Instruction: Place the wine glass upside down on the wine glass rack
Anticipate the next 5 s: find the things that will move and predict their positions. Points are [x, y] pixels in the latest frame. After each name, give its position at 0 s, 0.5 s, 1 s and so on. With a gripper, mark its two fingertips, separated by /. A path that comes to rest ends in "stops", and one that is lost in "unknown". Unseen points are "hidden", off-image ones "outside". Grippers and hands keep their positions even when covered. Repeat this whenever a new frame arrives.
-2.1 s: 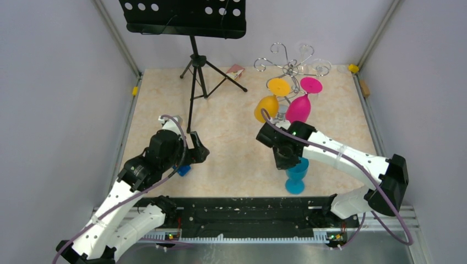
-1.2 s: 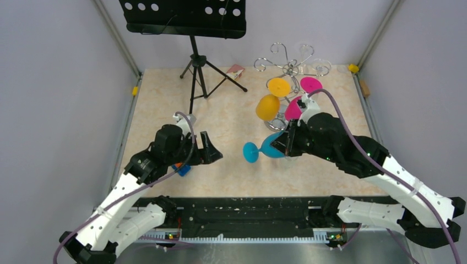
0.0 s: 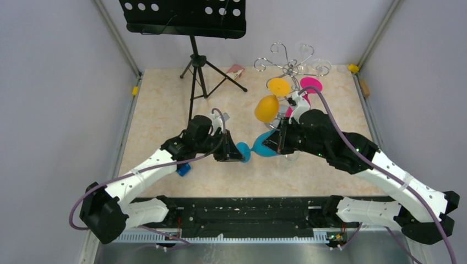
blue wine glass: [261, 146] [260, 147] [250, 152] [242, 163] [236, 180] [240, 160] [244, 151] [252, 145] [256, 144] [258, 144] [261, 144]
robot's left gripper: [244, 158]/[244, 158] [242, 158]/[242, 158] [225, 146]/[225, 146] [221, 150]/[221, 150] [232, 157]/[232, 157] [237, 141]/[237, 141] [237, 136]/[237, 136] [238, 128]/[235, 143] [227, 138]/[233, 161] [221, 161]/[237, 175] [236, 169]/[249, 172]
robot's right gripper: [263, 141]/[263, 141] [258, 141]/[270, 140] [258, 139]/[275, 139] [253, 142]/[271, 141] [247, 141]/[262, 143] [246, 139]/[257, 142] [246, 137]/[246, 137] [251, 137]/[251, 137] [256, 137]/[256, 137] stops

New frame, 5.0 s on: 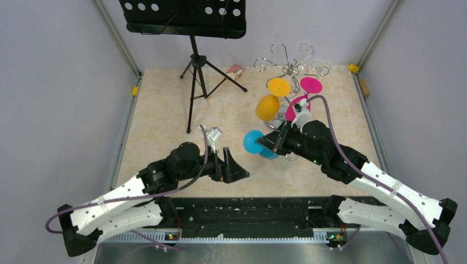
blue wine glass: [261, 144] [258, 144] [255, 143] [250, 143] [245, 143] [242, 137] [237, 123] [235, 112] [238, 105] [249, 95] [251, 89]
robot's left gripper: [236, 170]/[249, 173] [235, 159]/[243, 156] [246, 150]/[247, 147] [248, 144]/[248, 144] [245, 144]/[245, 144] [245, 141]/[245, 141] [241, 125]/[241, 125] [241, 115]/[241, 115] [242, 102]/[242, 102] [253, 91]/[253, 91] [256, 83]/[256, 83]
robot's right gripper: [259, 139]/[259, 139] [259, 139]/[259, 139] [254, 138]/[254, 138] [252, 137]/[252, 137] [247, 136]/[257, 138] [248, 136]/[261, 139] [254, 135]/[268, 139] [255, 137]/[270, 140] [256, 136]/[271, 140] [258, 137]/[274, 141] [259, 136]/[275, 139]

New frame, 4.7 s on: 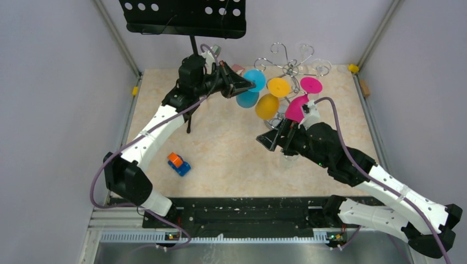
blue wine glass: [250, 89] [252, 88] [257, 84] [261, 79] [266, 77] [270, 75] [266, 74] [266, 72] [265, 70] [261, 68] [258, 68]
robot's left gripper: [255, 84]/[255, 84] [257, 83]/[257, 83] [261, 78]/[261, 78] [263, 73]/[263, 73] [267, 69]/[267, 69] [269, 64]/[269, 64] [267, 66]/[267, 66] [267, 61]/[267, 61] [266, 61]/[266, 61] [262, 56]/[262, 56] [259, 56]/[259, 56]

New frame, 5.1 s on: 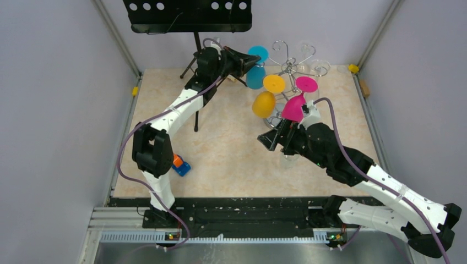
blue wine glass: [257, 69] [255, 71] [255, 73] [256, 78] [260, 76] stops
robot's left gripper: [258, 57]/[258, 57] [257, 60]/[257, 60] [259, 62]/[259, 62] [258, 67]/[260, 61] [246, 76]/[254, 63] [208, 99]/[225, 96] [193, 125]/[212, 125] [194, 143]/[212, 143] [195, 149]/[212, 149] [195, 150]/[212, 150] [195, 154]/[211, 153]
robot's right gripper: [260, 136]/[277, 139] [260, 136]/[277, 139] [260, 136]/[276, 138] [260, 136]/[276, 138] [259, 137]/[276, 139] [253, 126]/[272, 129] [268, 86]/[289, 93] [278, 51]/[303, 58] [282, 59]/[299, 63] [285, 59]/[297, 62] [286, 60]/[295, 62]

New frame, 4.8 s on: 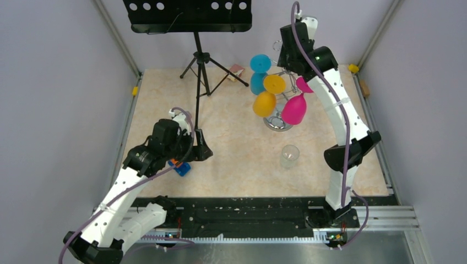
blue wine glass: [260, 75] [259, 76] [258, 78] [257, 79] [257, 83] [255, 94] [255, 98] stops
chrome wine glass rack: [287, 83] [287, 83] [286, 84] [285, 84] [283, 84] [281, 85] stops
orange wine glass: [269, 97] [269, 98] [270, 98] [271, 99] [276, 101] [284, 107] stops
pink wine glass: [298, 102] [299, 101] [299, 100] [300, 98] [303, 96] [307, 94] [306, 90] stops
robot's left gripper: [195, 153]/[212, 152] [194, 155]/[211, 154] [194, 156]/[211, 156] [194, 157]/[211, 156] [194, 158]/[211, 157] [194, 158]/[211, 157] [195, 158]/[211, 157] [195, 158]/[211, 157] [196, 158]/[212, 156] [201, 156]/[217, 152] [206, 155]/[222, 149]
robot's right gripper: [285, 60]/[296, 62] [287, 60]/[294, 61] [286, 60]/[293, 61] [282, 59]/[289, 60] [283, 60]/[289, 60] [279, 64]/[284, 63] [274, 66]/[280, 64] [272, 60]/[290, 57] [285, 63]/[304, 63] [291, 109]/[307, 110] [285, 141]/[296, 143]

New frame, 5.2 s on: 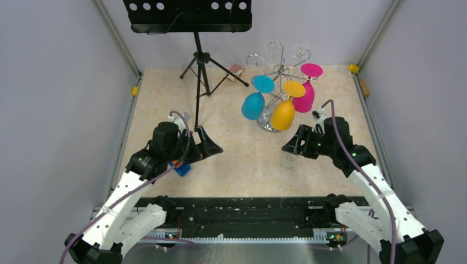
clear wine glass: [290, 156] [290, 156] [292, 158] [297, 157] [291, 154] [280, 154] [277, 156] [275, 157] [269, 156] [240, 149] [226, 154]
robot's left gripper: [206, 155]/[222, 149] [206, 157]/[221, 151] [205, 159]/[221, 152] [206, 159]/[221, 152] [216, 160]/[229, 154] [236, 168]/[248, 163] [254, 167]/[263, 165] [263, 164]/[264, 164] [260, 162]/[260, 162] [226, 150]/[226, 150] [213, 154]/[213, 154]
robot's right gripper: [283, 147]/[293, 150] [281, 151]/[291, 154] [287, 163]/[294, 164] [291, 164]/[292, 164] [282, 152]/[284, 152] [277, 152]/[278, 153] [273, 154]/[274, 155] [271, 155]/[272, 156] [269, 153]/[275, 157] [271, 155]/[280, 161] [269, 151]/[278, 157]

